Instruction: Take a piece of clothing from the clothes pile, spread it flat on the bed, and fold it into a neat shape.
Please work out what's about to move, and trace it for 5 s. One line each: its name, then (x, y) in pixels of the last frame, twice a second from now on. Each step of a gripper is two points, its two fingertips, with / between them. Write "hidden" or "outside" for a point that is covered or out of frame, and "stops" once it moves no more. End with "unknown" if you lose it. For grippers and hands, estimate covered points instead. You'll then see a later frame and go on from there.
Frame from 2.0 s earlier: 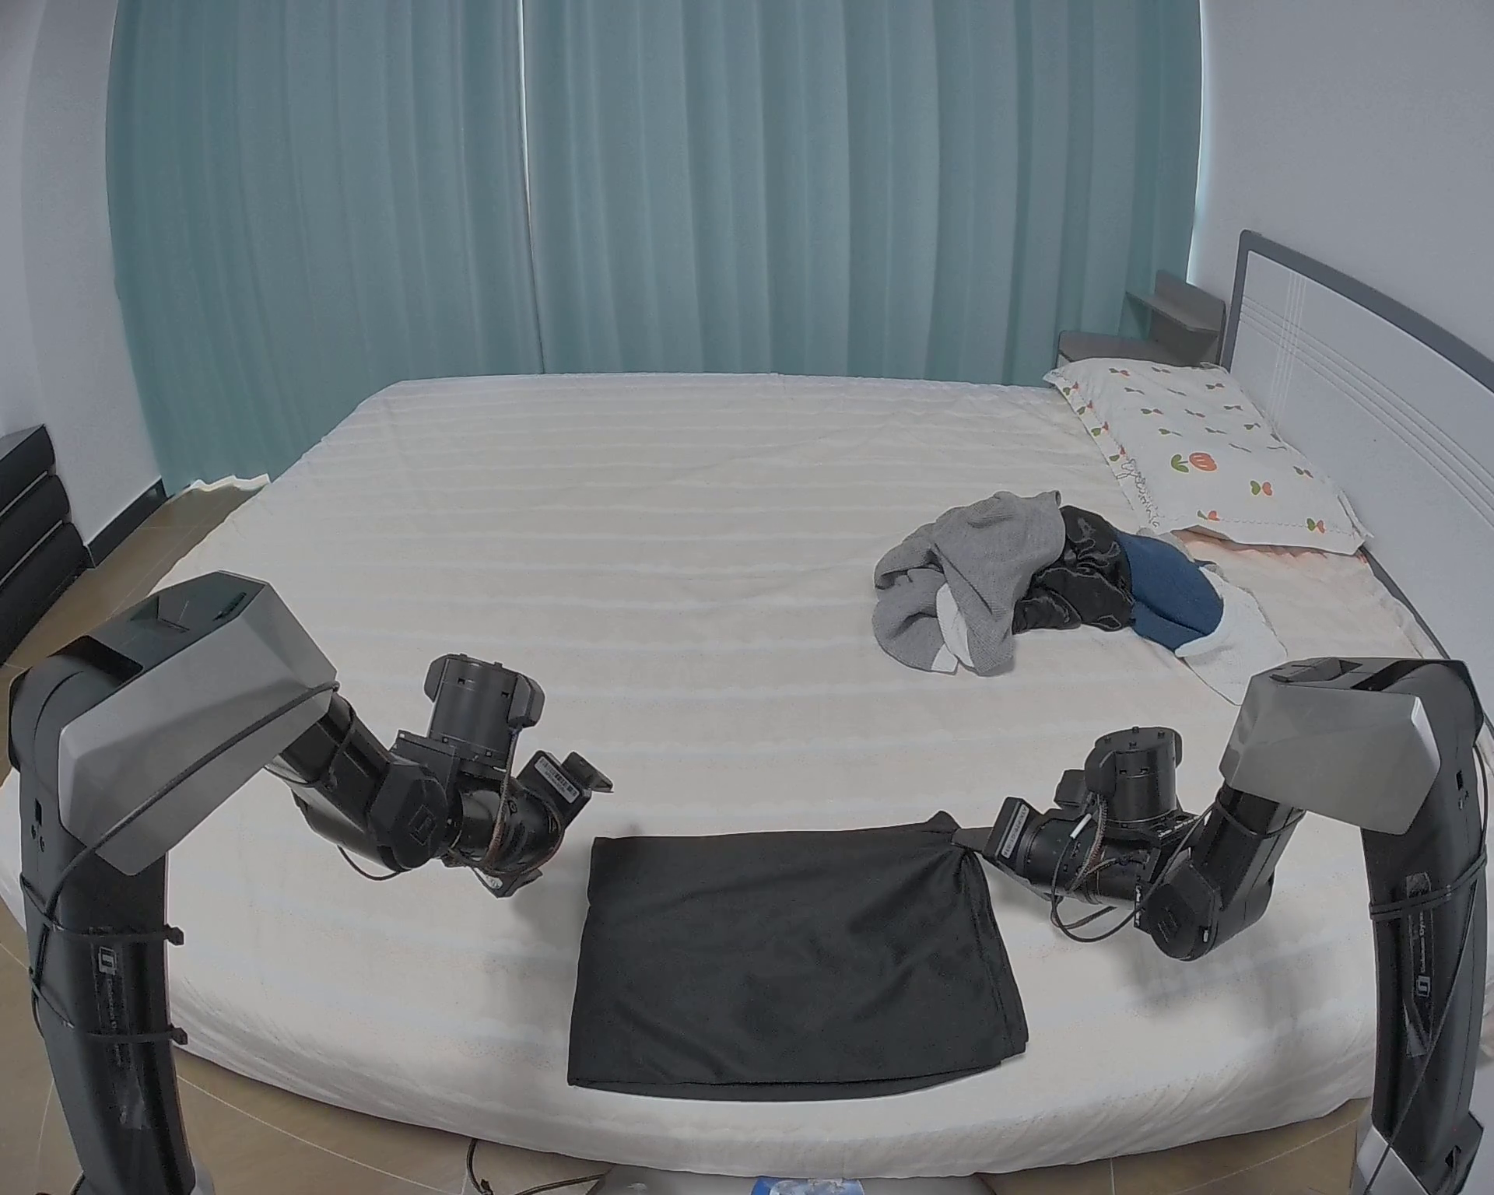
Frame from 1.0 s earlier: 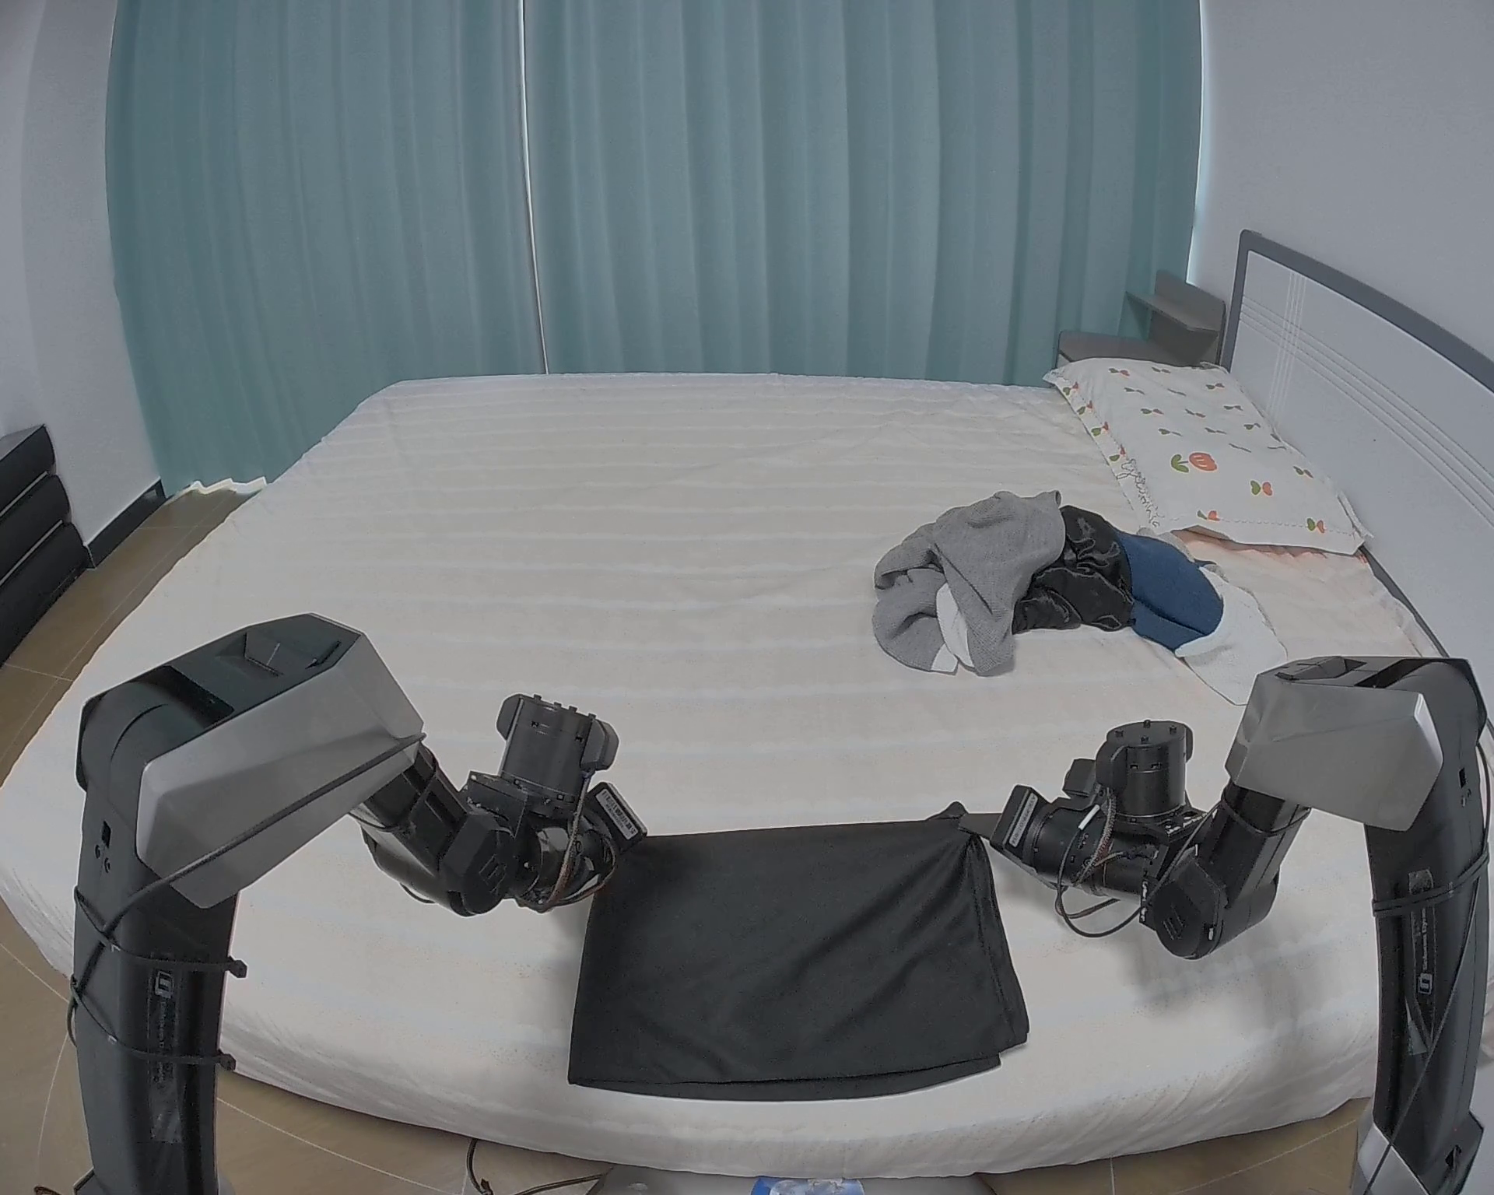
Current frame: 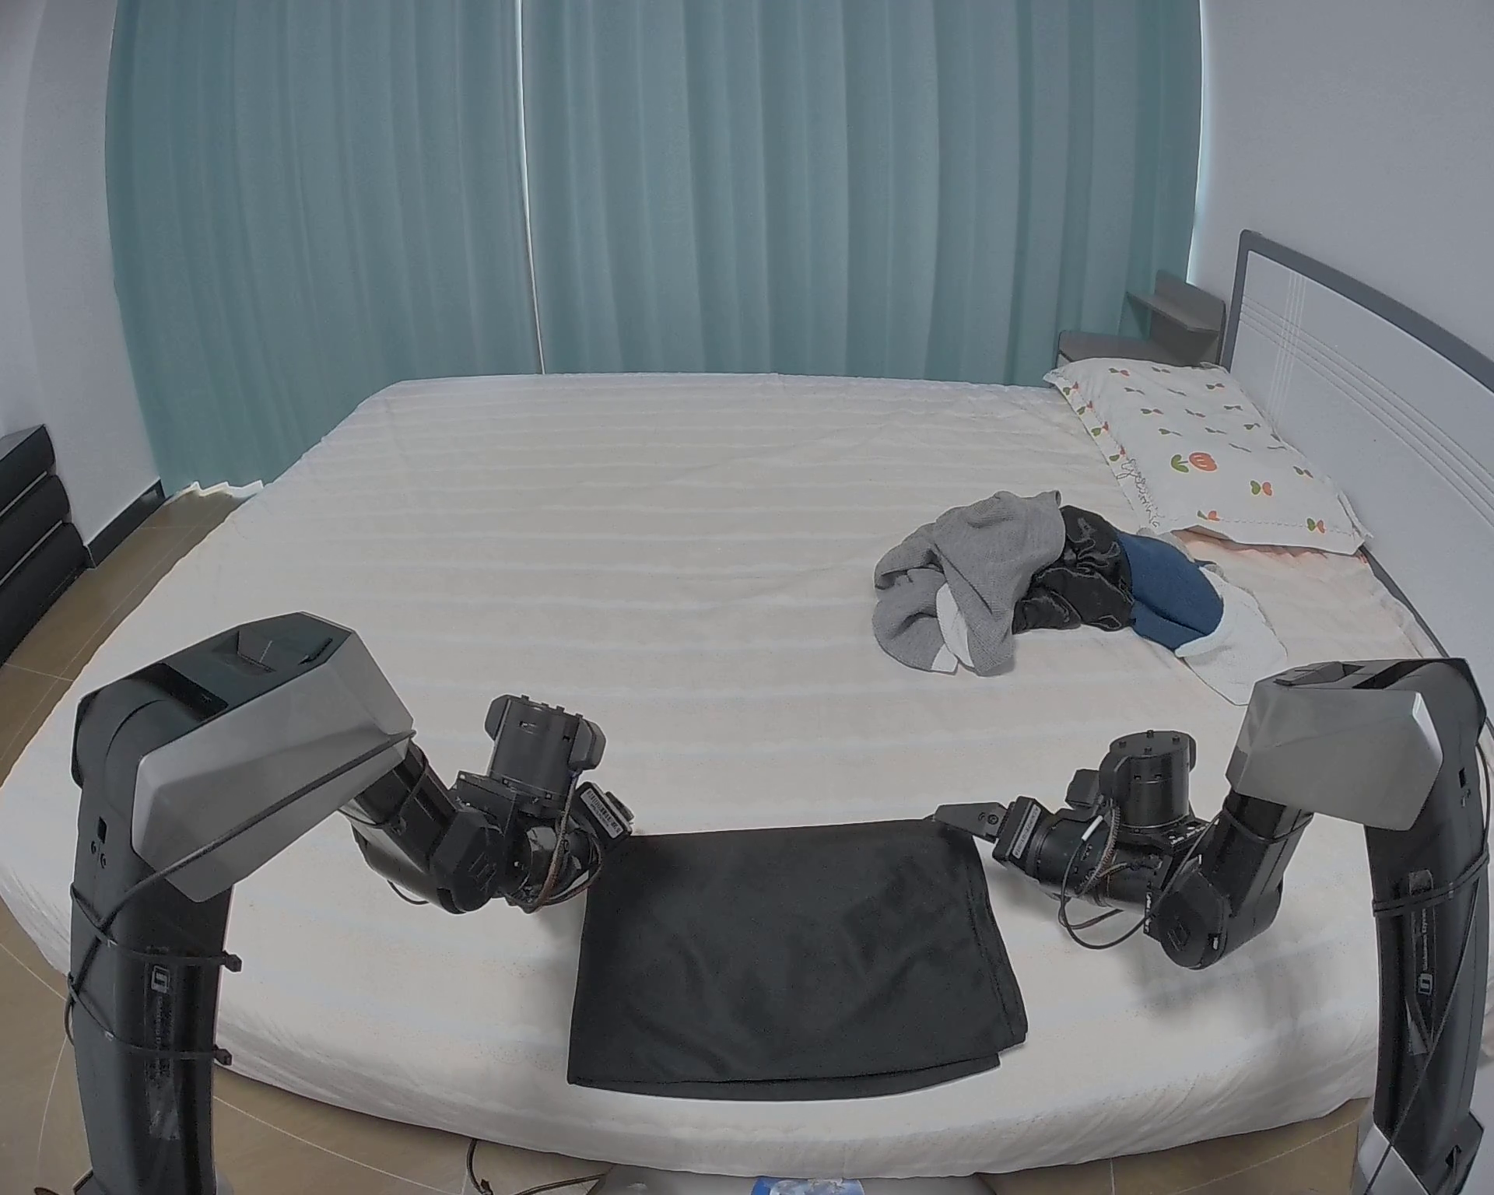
robot's left gripper: (556, 875)/(628, 815) (547, 876)/(615, 801) (538, 867)/(605, 791) (538, 867)/(604, 790) (546, 886)/(618, 812) (555, 922)/(643, 881) (576, 947)/(668, 921) (619, 940)/(624, 938) (616, 938)/(622, 936) stops
robot's right gripper: (944, 806)/(1003, 848) (975, 931)/(1039, 958) (1021, 1011)/(1026, 1011) (1029, 1015)/(1037, 1014) (1000, 931)/(1064, 953) (1014, 855)/(1069, 898) (1008, 844)/(1060, 893) stops

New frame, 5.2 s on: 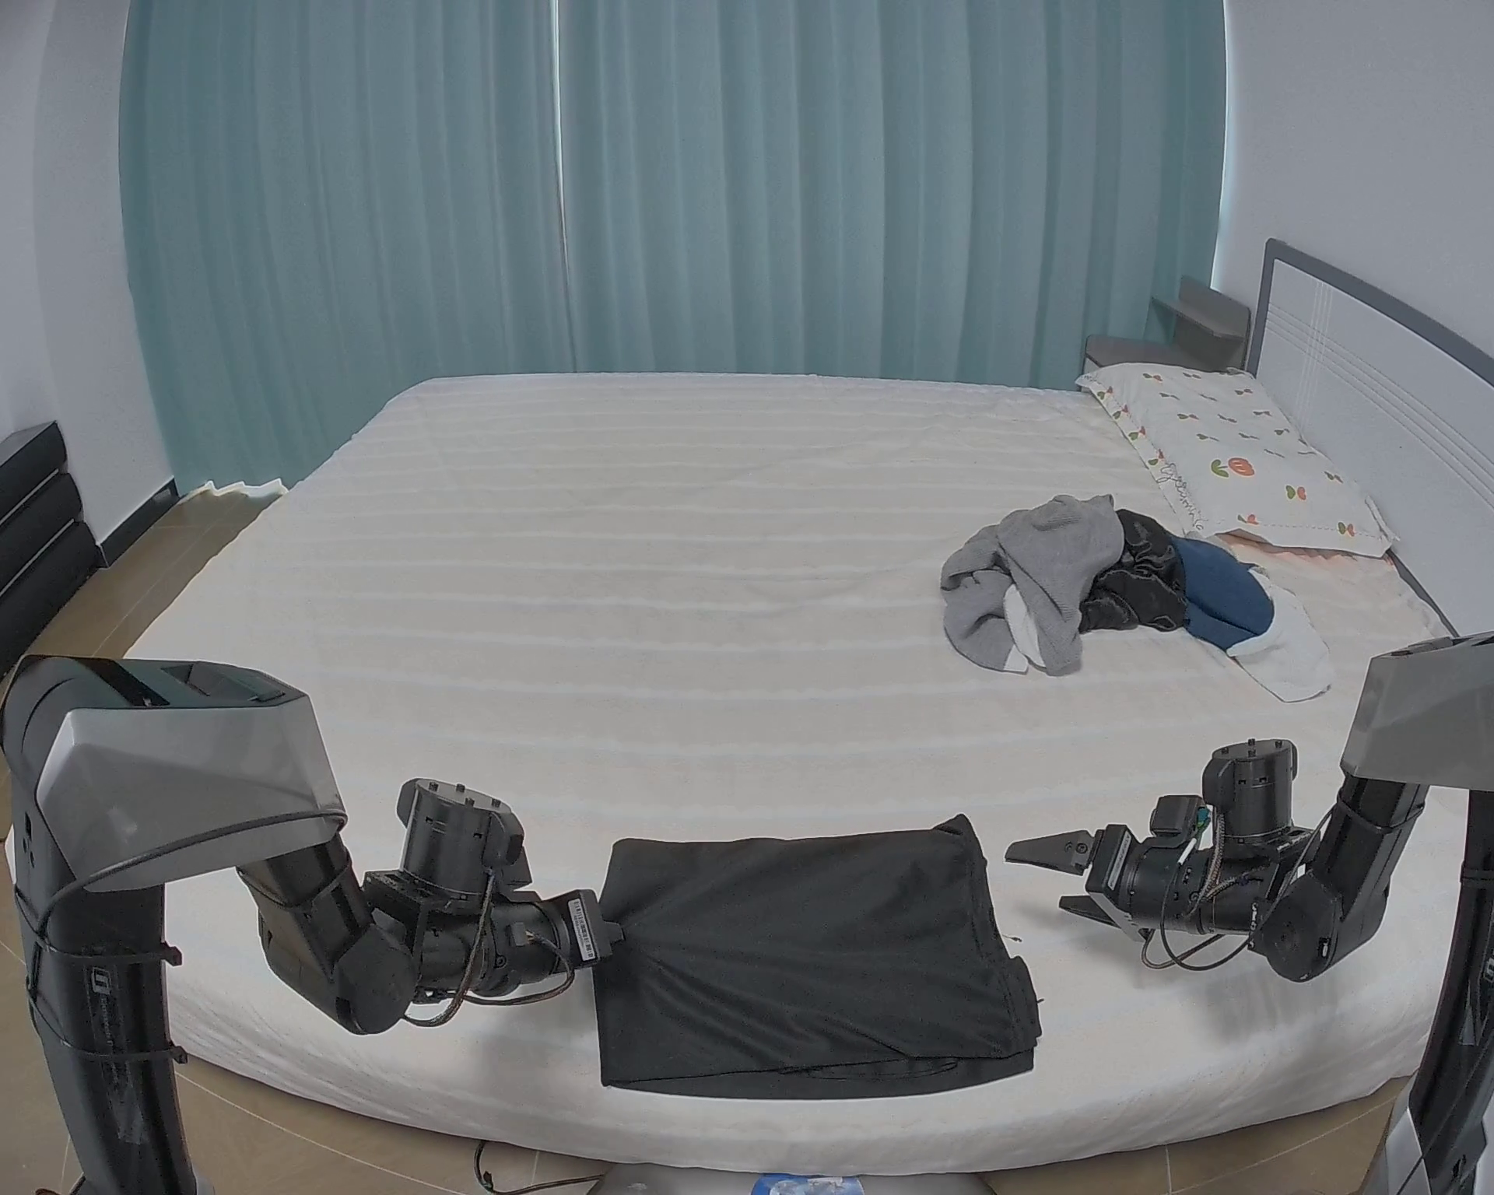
robot's left gripper: (608, 933)/(613, 931) (605, 932)/(610, 930) (605, 934)/(611, 932) (613, 951)/(621, 949) (583, 970)/(677, 946) (553, 920)/(645, 880) (459, 832)/(548, 772) (278, 727)/(367, 647) (71, 735)/(146, 666) outside outside
robot's right gripper: (1013, 841)/(1064, 890) (1010, 845)/(1062, 893) (1009, 846)/(1061, 894) (1009, 846)/(1061, 895) (1008, 849)/(1060, 897) (972, 876)/(1031, 918) (1005, 838)/(1073, 877) (1213, 733)/(1274, 753) (1344, 950)/(1408, 903) (1403, 1048)/(1482, 970) (1412, 1046)/outside

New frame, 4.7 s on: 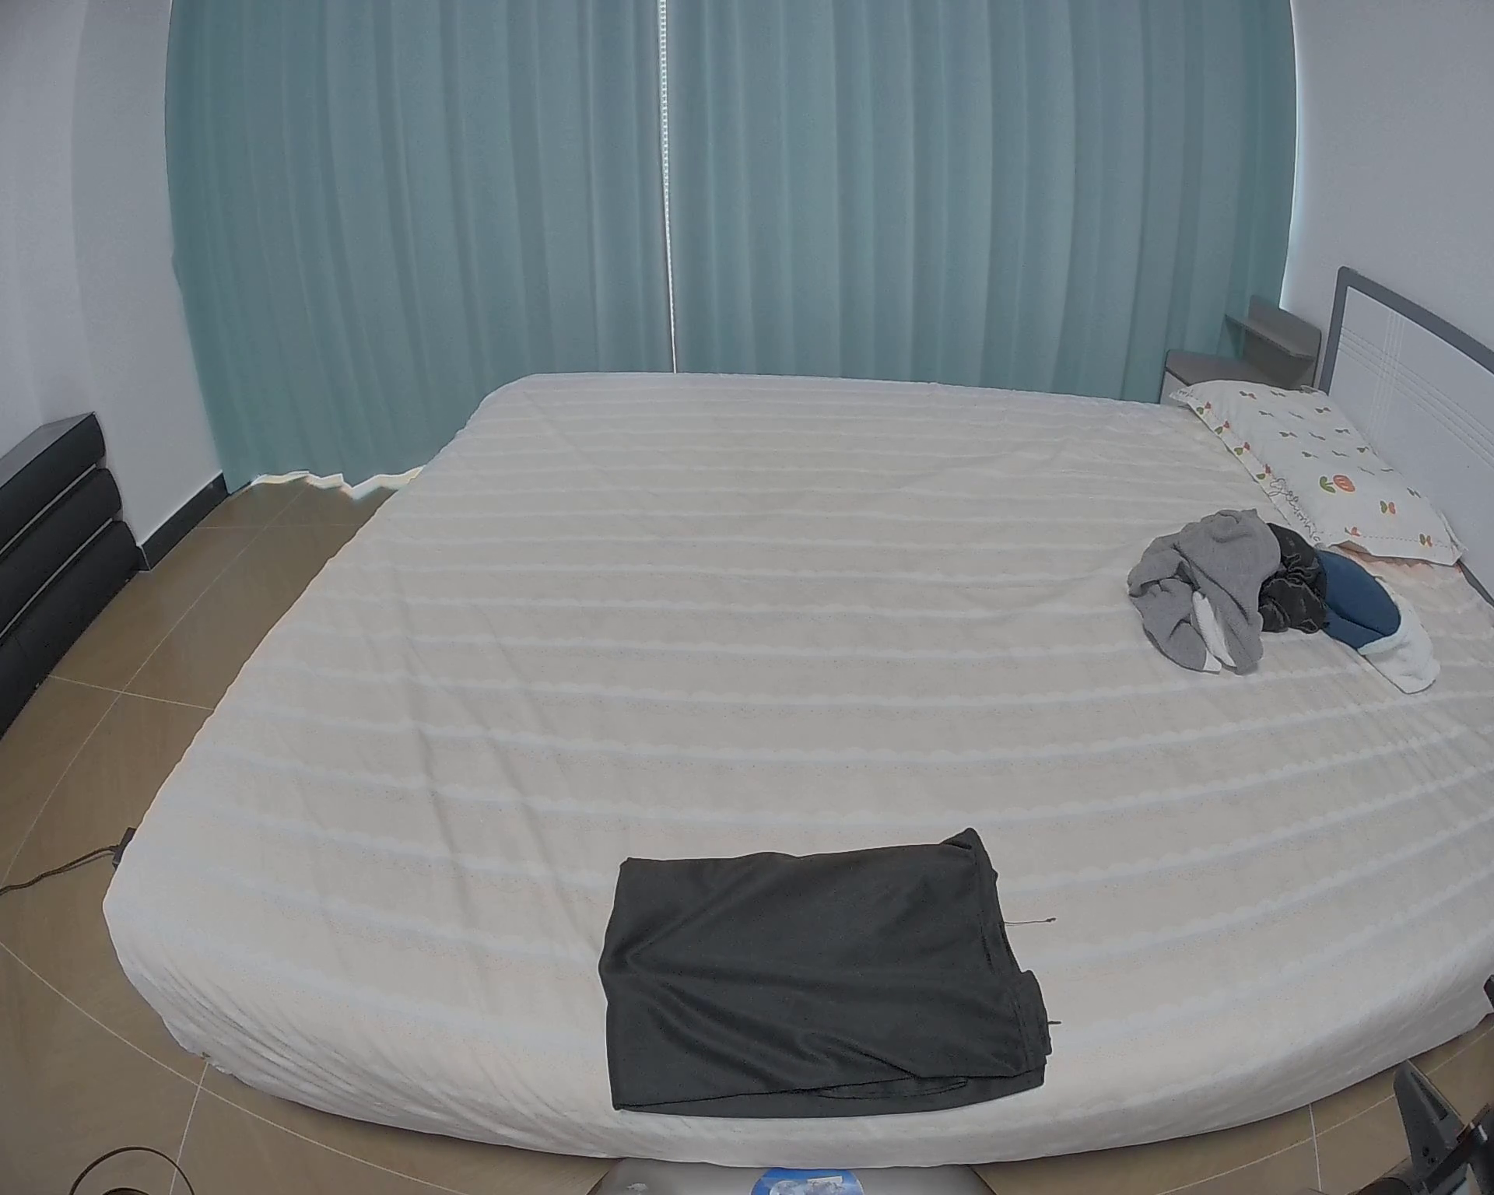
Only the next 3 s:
robot's left gripper: outside outside outside/(37, 938) (36, 964)/(117, 987) (90, 988)/(190, 1051) (108, 1004)/(218, 1079) (101, 1002)/(208, 1069)
robot's right gripper: (1415, 1048)/outside (1407, 1034)/(1490, 974) (1417, 990)/outside (1400, 1008)/(1482, 949) stops

